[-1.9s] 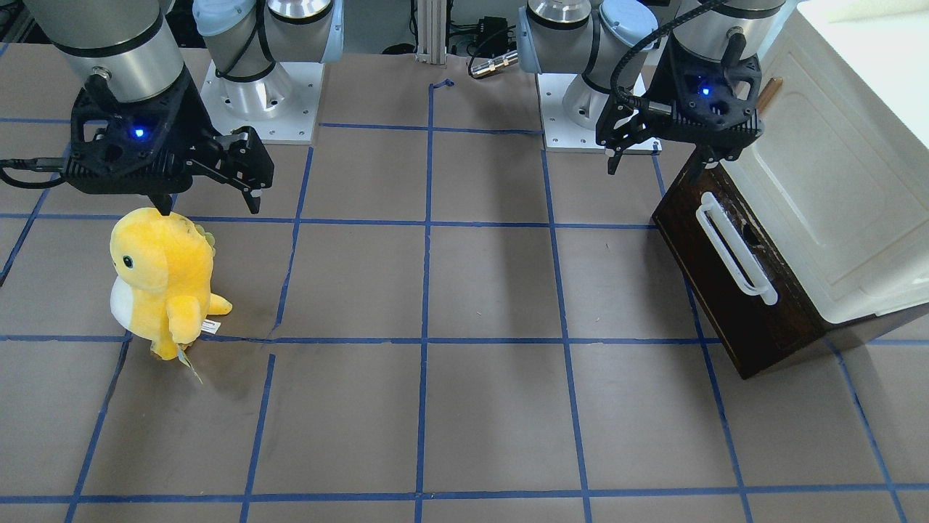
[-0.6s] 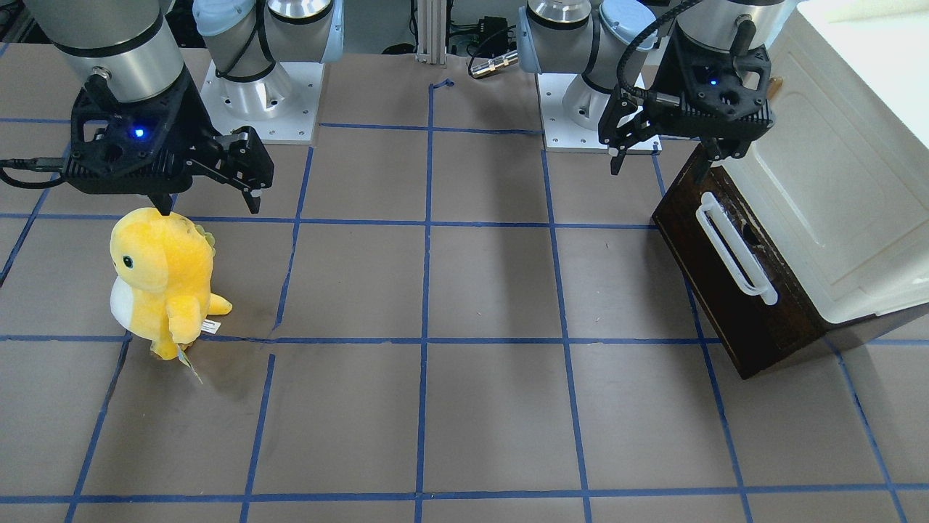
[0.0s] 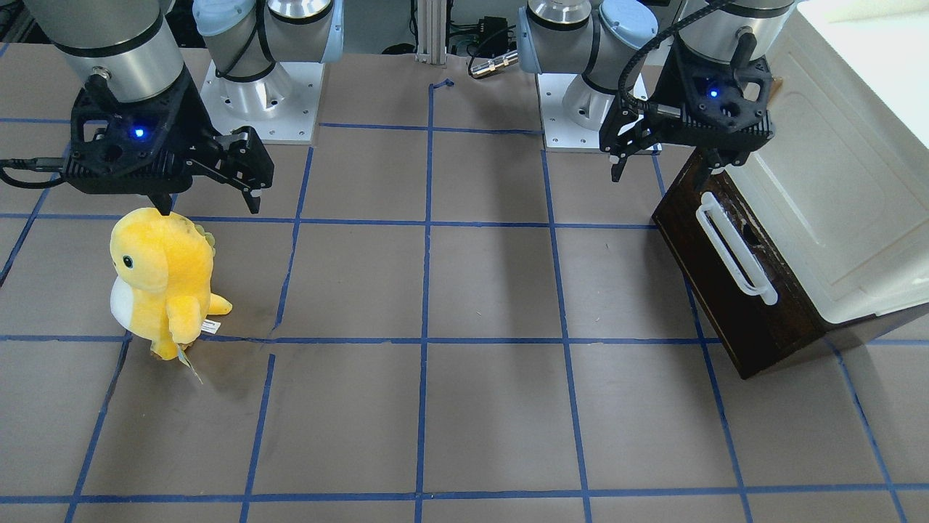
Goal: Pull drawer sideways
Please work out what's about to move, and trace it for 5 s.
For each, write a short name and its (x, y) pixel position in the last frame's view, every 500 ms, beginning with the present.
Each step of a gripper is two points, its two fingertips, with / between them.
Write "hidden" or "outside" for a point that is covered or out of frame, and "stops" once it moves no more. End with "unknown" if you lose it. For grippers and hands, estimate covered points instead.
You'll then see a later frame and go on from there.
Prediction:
robot's left gripper: (692, 187)/(619, 180) (696, 200)/(625, 198) (708, 223)/(641, 232) (716, 255)/(654, 270) (721, 260)/(665, 277) (729, 259)/(680, 274) (738, 258)/(692, 272) (737, 254)/(694, 268) (741, 252)/(703, 265) stops

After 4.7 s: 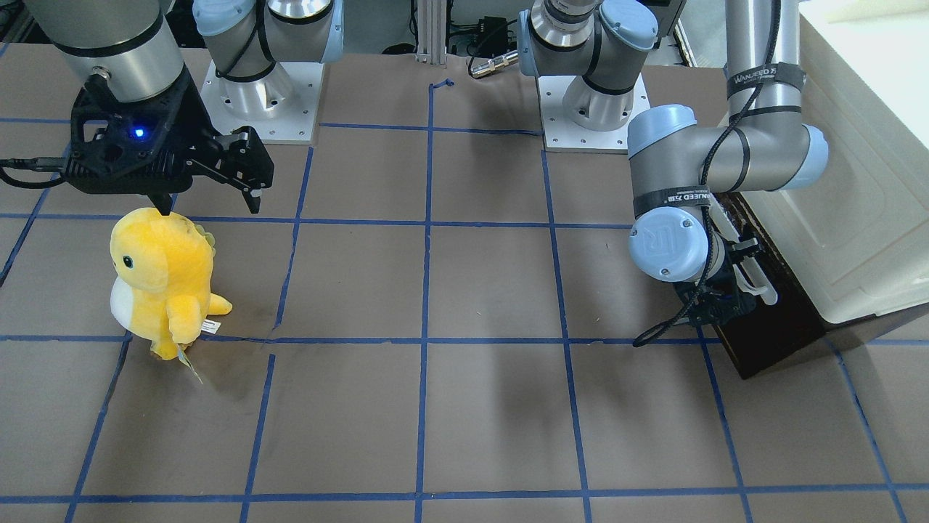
dark wooden drawer with white handle: (788, 259) (787, 259) (787, 260) (785, 261) (784, 261) (783, 262) (781, 262) (778, 263) (775, 263) (770, 265) (766, 266)
robot's left gripper: (738, 254)/(701, 266) (735, 253)/(703, 264) (732, 253)/(703, 262) (725, 255)/(713, 259) (725, 256)/(718, 258) (723, 258)/(717, 260) (721, 260)/(715, 262) (717, 260)/(711, 262) (712, 260)/(706, 263) (709, 262)/(702, 264) (705, 263)/(698, 266)

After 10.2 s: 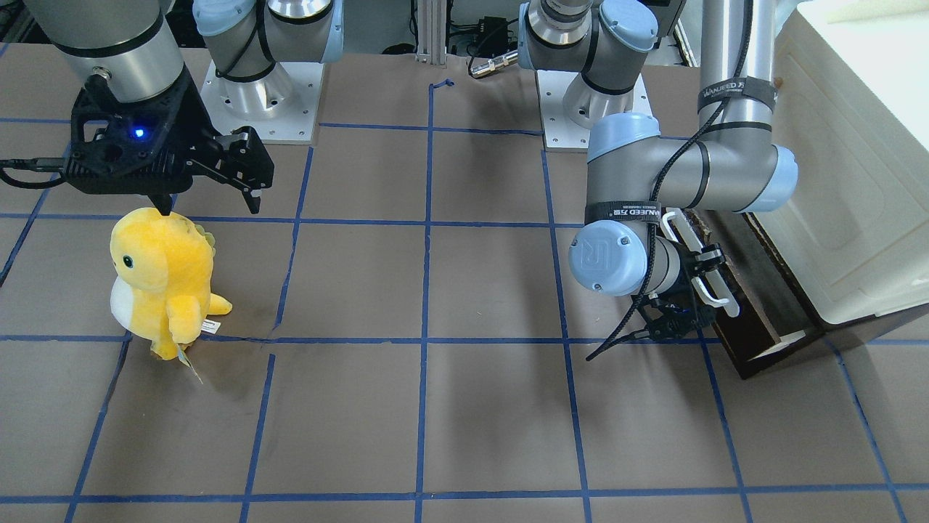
dark wooden drawer with white handle: (758, 267) (754, 268) (750, 268) (744, 269) (736, 270) (728, 270) (722, 271) stops
robot's left gripper: (700, 268)/(689, 272) (699, 270)/(688, 274) (692, 271)/(681, 275) (682, 273)/(671, 277) (670, 275)/(660, 280) (662, 278)/(651, 283) (663, 277)/(644, 286) (667, 273)/(611, 297) (684, 257)/(610, 271) (692, 228)/(612, 227) (703, 206)/(625, 198)

